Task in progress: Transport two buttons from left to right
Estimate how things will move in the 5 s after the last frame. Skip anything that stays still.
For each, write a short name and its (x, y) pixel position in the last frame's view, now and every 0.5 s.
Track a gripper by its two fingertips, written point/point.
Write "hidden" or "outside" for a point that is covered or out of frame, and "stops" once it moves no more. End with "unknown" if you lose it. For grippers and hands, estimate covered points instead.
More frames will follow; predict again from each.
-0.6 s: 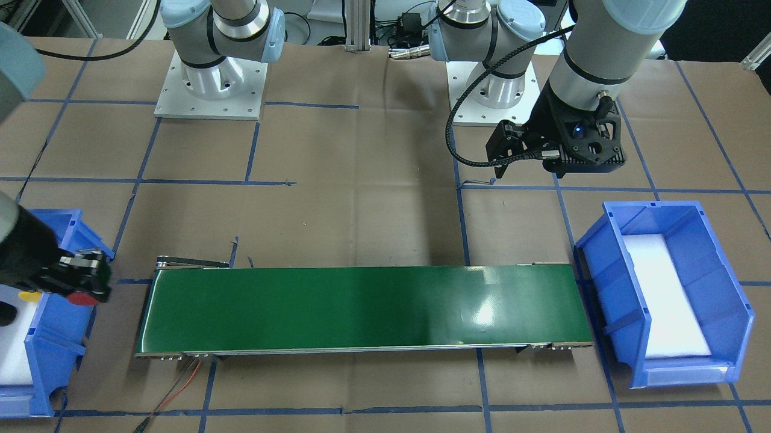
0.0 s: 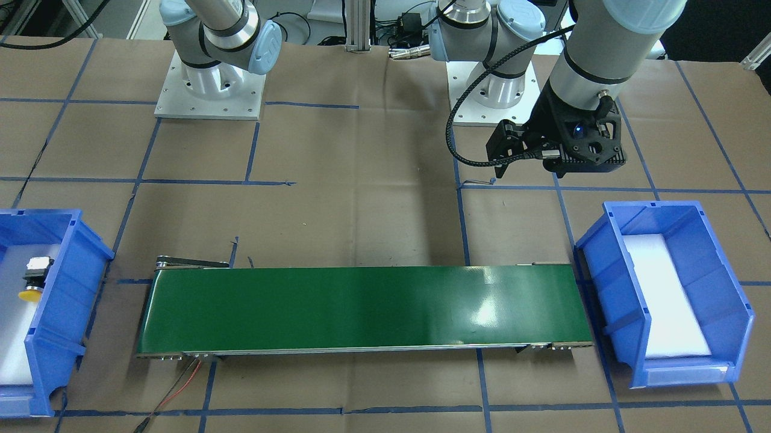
robot's right gripper: outside outside outside (11, 337)/outside (27, 336)/(7, 336) (29, 336)/(9, 337) (31, 335)/outside (16, 330)/outside outside (8, 247)/outside (132, 186)/(56, 182)

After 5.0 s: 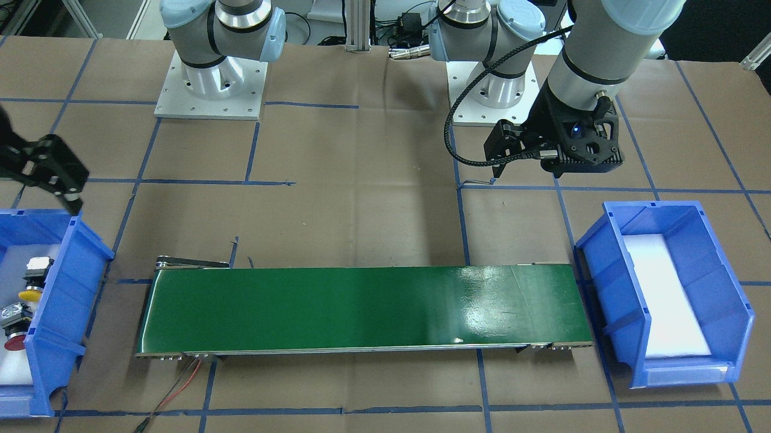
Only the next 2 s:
robot's right gripper: (128, 188)/(52, 185) (173, 151)/(105, 147) (191, 136)/(128, 131) (207, 136)/(146, 134) (209, 137)/(148, 135)

